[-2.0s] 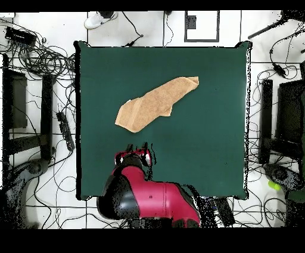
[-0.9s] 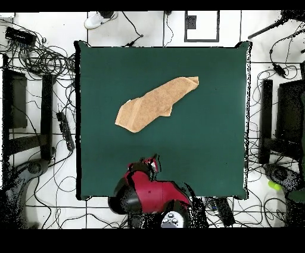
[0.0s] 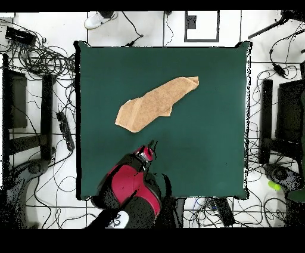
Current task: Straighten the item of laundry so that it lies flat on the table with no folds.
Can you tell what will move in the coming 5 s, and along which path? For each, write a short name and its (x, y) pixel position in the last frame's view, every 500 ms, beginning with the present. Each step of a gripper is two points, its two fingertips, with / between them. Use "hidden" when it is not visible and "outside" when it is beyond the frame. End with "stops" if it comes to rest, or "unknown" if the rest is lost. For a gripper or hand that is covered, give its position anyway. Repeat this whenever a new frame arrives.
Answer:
tan towel: (154, 103) (154, 103) (154, 103) (154, 103) (154, 103) (154, 103) (154, 103) (153, 102) (152, 100) (151, 97) (154, 94)
gripper: (146, 147)/(154, 144) (153, 135)/(159, 131) (162, 122)/(168, 118) (173, 120)/(180, 116) (164, 124)/(171, 120) (149, 124)/(156, 120) (149, 123)/(156, 120) (148, 123)/(154, 119) (143, 119)/(147, 114) (138, 108)/(139, 107) (144, 96)/(144, 96)

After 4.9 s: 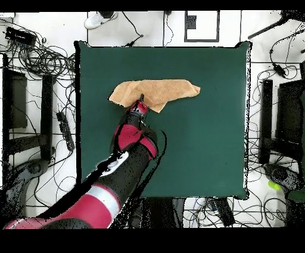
tan towel: (152, 94) (163, 94) (174, 99) (173, 106) (172, 122) (171, 134) (170, 147) (171, 161) (160, 158) (157, 156) (157, 156)
gripper: (143, 96)/(143, 96) (158, 99)/(158, 99) (172, 110)/(172, 110) (168, 121)/(168, 121) (166, 136)/(166, 136) (163, 150)/(163, 150) (164, 160)/(164, 160) (165, 172)/(165, 172) (160, 166)/(171, 166) (163, 163)/(173, 162) (172, 155)/(183, 155)

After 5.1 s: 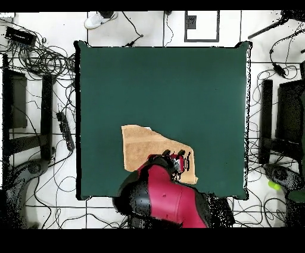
gripper: (173, 152)/(184, 153) (179, 137)/(190, 137) (187, 125)/(197, 127) (172, 132)/(180, 134) (152, 139)/(160, 141) (147, 146)/(156, 146) (153, 143)/(161, 142) (165, 134)/(173, 134) (166, 132)/(174, 131) (166, 132)/(173, 131) (163, 132)/(170, 133)

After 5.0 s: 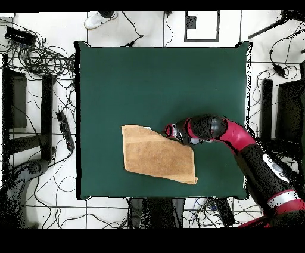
tan towel: (157, 156) (156, 156) (156, 156) (159, 153) (163, 146) (171, 128) (173, 118) stops
gripper: (163, 132)/(170, 133) (154, 138)/(161, 138) (153, 138)/(160, 138) (158, 138)/(158, 138) (166, 127)/(166, 127) (177, 107)/(177, 107) (178, 96)/(186, 90) (180, 90)/(188, 84) (181, 90)/(190, 85) (186, 96)/(196, 94) (179, 105)/(188, 104)

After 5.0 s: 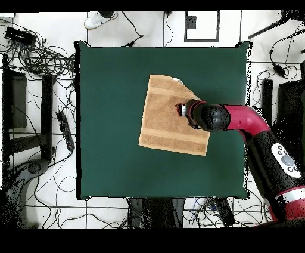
gripper: (179, 105)/(188, 104) (175, 108)/(183, 107) (173, 110)/(181, 109) (170, 111)/(178, 109) (167, 107)/(176, 104) (159, 112)/(167, 110) (157, 120)/(164, 119) stops

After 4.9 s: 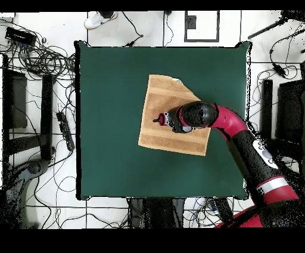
gripper: (156, 121)/(163, 120) (156, 121)/(163, 120) (156, 121)/(163, 120) (155, 121)/(162, 120) (154, 121)/(162, 120) (153, 122)/(161, 121) (152, 122)/(160, 121) (152, 121)/(160, 121) (152, 122)/(160, 121) (132, 142)/(140, 141) (115, 166)/(123, 164)

